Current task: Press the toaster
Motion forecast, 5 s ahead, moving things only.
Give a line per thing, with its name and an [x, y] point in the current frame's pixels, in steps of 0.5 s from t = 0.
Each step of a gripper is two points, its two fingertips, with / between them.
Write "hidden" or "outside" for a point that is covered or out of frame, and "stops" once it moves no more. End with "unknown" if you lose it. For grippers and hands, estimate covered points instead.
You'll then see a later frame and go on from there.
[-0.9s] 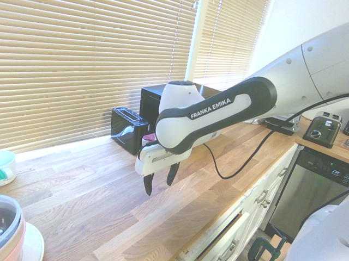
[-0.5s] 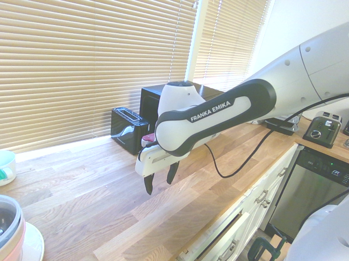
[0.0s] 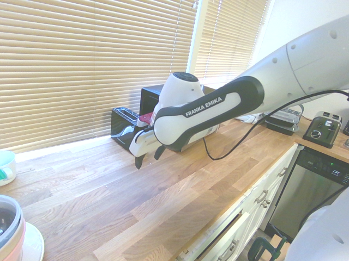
robot gripper: [139, 169]/[156, 159] [128, 145]/[146, 138] [128, 134]/[143, 130] [129, 125]/[141, 122] [134, 121]/[137, 120] [135, 120]/[137, 119] [136, 121]/[139, 120] [137, 124]/[139, 124] [137, 125]/[139, 125] [137, 128]/[139, 127] [137, 131]/[139, 130]

